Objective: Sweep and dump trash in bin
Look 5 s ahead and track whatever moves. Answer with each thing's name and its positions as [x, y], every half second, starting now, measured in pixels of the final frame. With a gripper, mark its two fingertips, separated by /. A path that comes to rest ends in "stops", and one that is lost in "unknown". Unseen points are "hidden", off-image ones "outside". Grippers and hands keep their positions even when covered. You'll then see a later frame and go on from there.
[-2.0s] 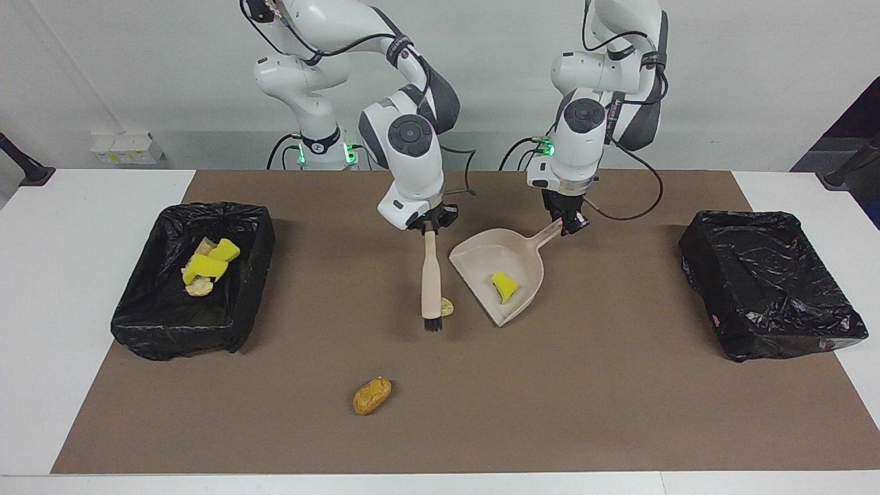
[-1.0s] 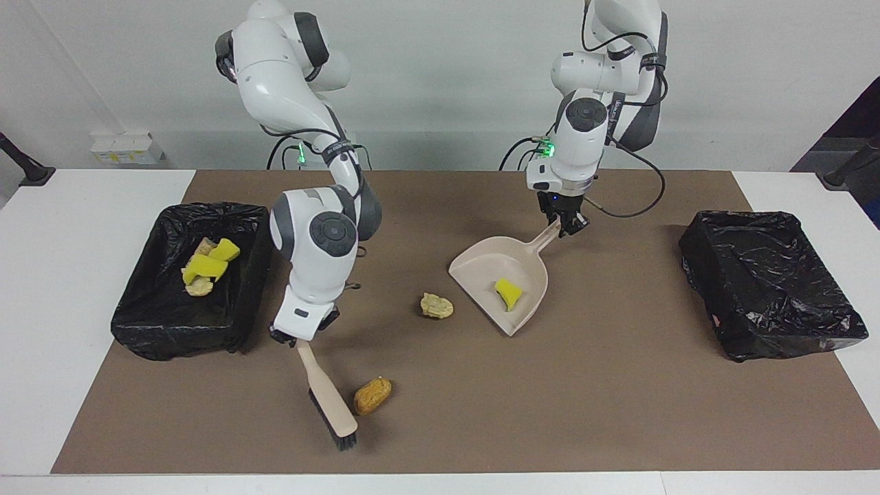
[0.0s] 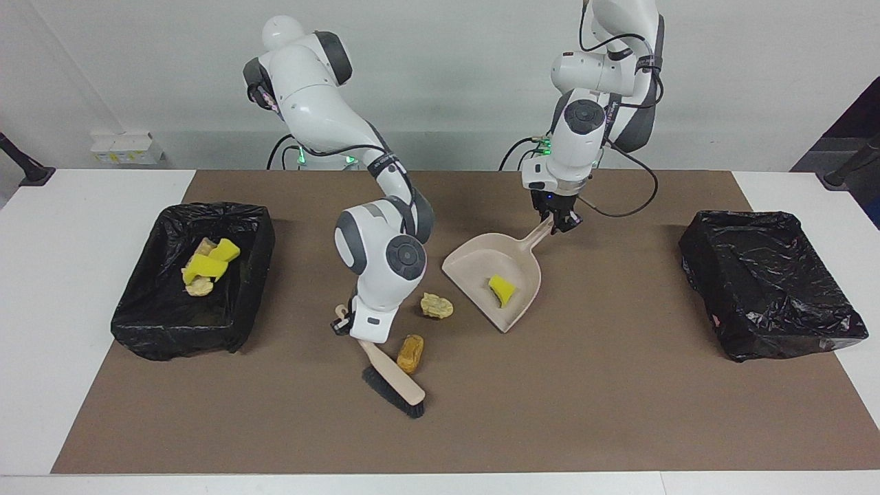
beige hand brush: [384, 367] [429, 327] [478, 280] [462, 278] [440, 250] [447, 219] [464, 203] stops
beige dustpan: [495, 275] [495, 275] [495, 275] [496, 276] [518, 283] [570, 283] [689, 271] [777, 258] [814, 249] [826, 249] [833, 240]
brown potato-like lump: [410, 353] [449, 320] [500, 283] [503, 282] [526, 290] [579, 290] [698, 278] [783, 267] [812, 260] [772, 277] [762, 278]
pale crumpled scrap: [437, 305] [439, 300] [484, 265] [488, 263] [507, 270] [554, 270] [663, 258] [745, 246] [782, 238] [754, 250] [767, 252]
yellow sponge piece: [502, 290] [500, 289] [520, 282] [522, 282] [545, 288] [598, 288] [716, 272] [805, 259] [845, 252] [824, 262] [805, 257]
robot's left gripper: [544, 225]/[553, 233] [543, 225]/[553, 233] [544, 225]/[553, 233] [545, 225]/[554, 233] [563, 229]/[573, 237] [610, 223]/[622, 231] [715, 201]/[730, 208] [811, 185]/[828, 191] outside outside outside
robot's right gripper: [346, 331]/[355, 325] [398, 289]/[407, 285] [447, 247]/[456, 242] [433, 239]/[442, 236] [414, 211]/[424, 208] [433, 183]/[443, 182] [461, 170]/[470, 171] [461, 173]/[469, 173] [460, 180]/[481, 179] [433, 211]/[468, 213] [343, 251]/[381, 256]

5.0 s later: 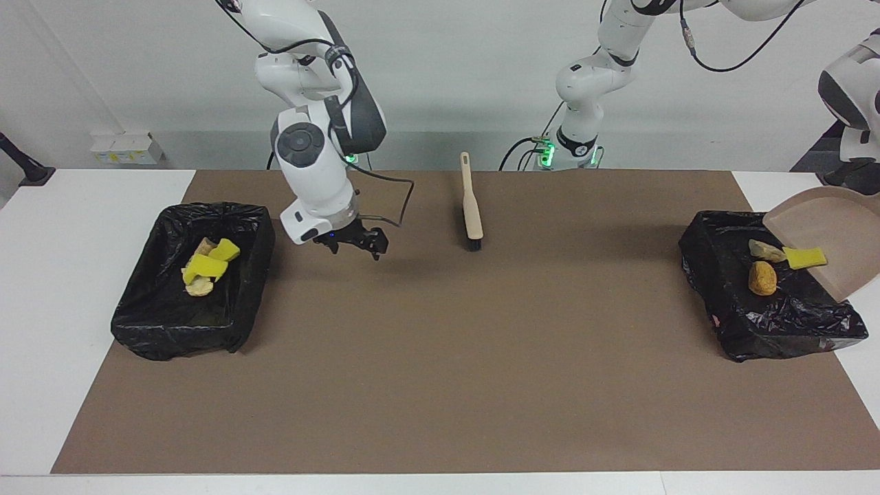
beige dustpan: [833, 239] [827, 230] [838, 224] [824, 228] [774, 245] [698, 272] [596, 311] [511, 337] [466, 340] stops
yellow sponge piece: [804, 257] [798, 249] [807, 259] [797, 283] stops
robot's left gripper: outside outside outside outside [857, 160]/[876, 169] [727, 186]/[746, 190] [587, 230]/[604, 232] [489, 268]/[503, 269] [461, 270]/[474, 271] [455, 269]/[473, 269] [470, 269]/[508, 266]
robot's right gripper: [340, 251]/[378, 257] [268, 252]/[311, 258] [245, 231]/[291, 239] [241, 226]/[287, 233] [237, 214]/[284, 222] [230, 189]/[278, 198] [231, 173]/[278, 183] stops

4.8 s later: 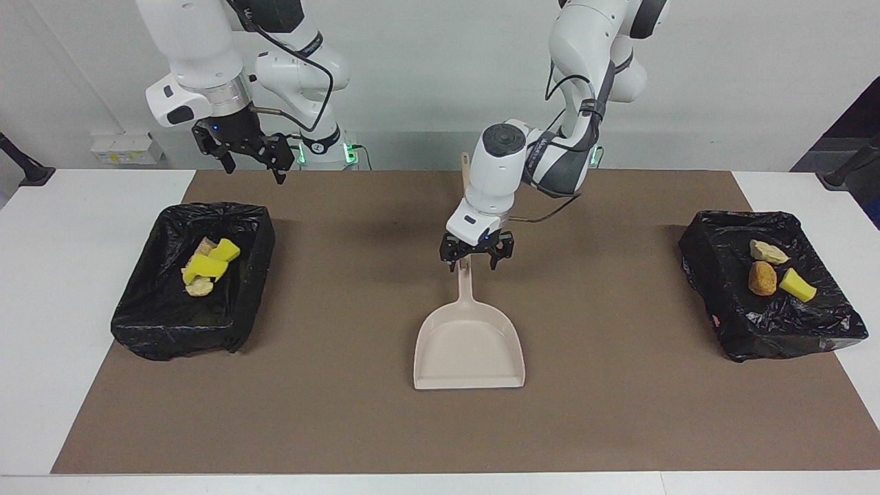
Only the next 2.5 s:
robot's left gripper: [454, 270]/[490, 268] [523, 258]/[563, 253] [590, 225]/[632, 220] [642, 204]/[686, 200] [672, 184]/[717, 180] [677, 161]/[724, 158]

